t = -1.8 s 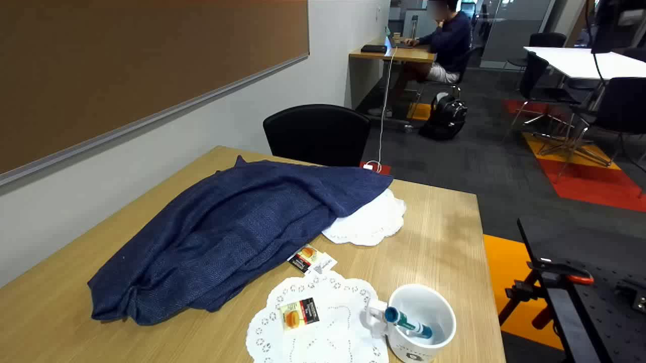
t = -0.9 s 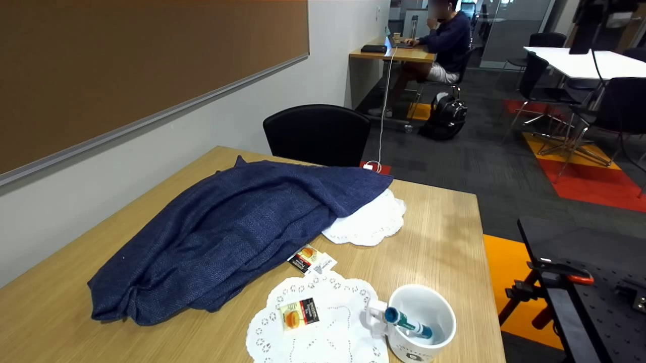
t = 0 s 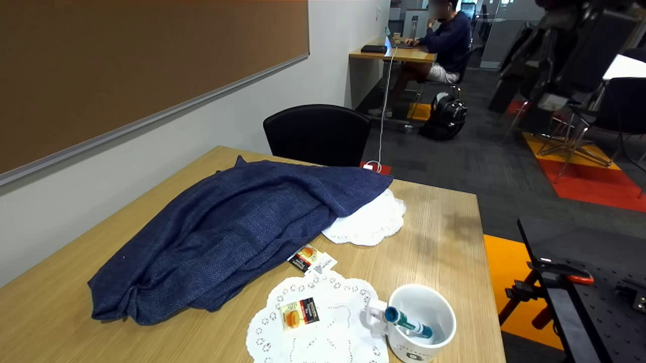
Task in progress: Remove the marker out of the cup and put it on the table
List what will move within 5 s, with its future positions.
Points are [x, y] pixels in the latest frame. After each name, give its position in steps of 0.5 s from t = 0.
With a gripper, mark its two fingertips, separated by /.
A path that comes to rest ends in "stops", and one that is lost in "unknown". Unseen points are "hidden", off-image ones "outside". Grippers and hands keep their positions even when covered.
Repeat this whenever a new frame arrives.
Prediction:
gripper: [493, 110]/[524, 128] [472, 167]/[502, 205] [478, 204]/[517, 255] [474, 203]/[514, 255] [441, 209]/[475, 264] [445, 257]/[464, 292] [446, 292]/[463, 324] [430, 303]/[442, 331] [422, 308]/[432, 334] [418, 309]/[426, 331] [414, 309]/[421, 332]

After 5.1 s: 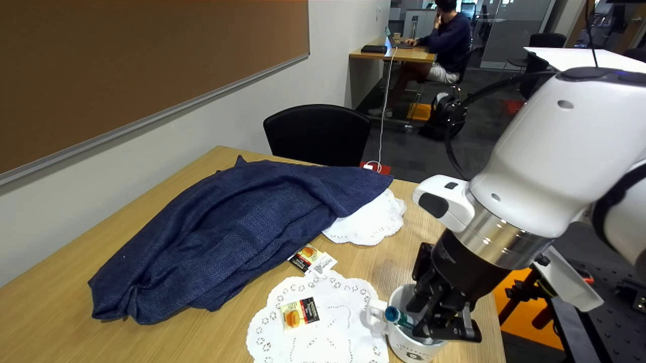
teal and white marker: [409, 323] [405, 312] [402, 302] [399, 292] [411, 281] [443, 222] [452, 202] [450, 200] [435, 219] [424, 234] [412, 249]
gripper: [412, 309]/[418, 331] [405, 315]/[408, 327] [404, 313]/[408, 326] [397, 284]/[401, 297] [411, 278]/[416, 293] [440, 215]/[443, 226] [454, 181]/[454, 189] [451, 193]/[449, 200] [435, 217]/[432, 223] [433, 234]/[429, 240] [418, 238]/[412, 243]

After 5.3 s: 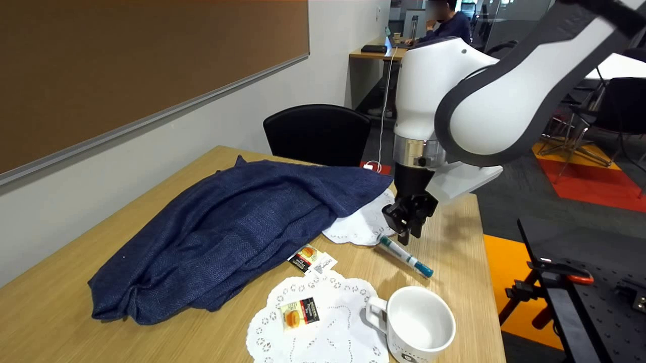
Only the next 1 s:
gripper: [414, 235]/[403, 241] [415, 224]/[389, 240] [422, 198]/[393, 217]

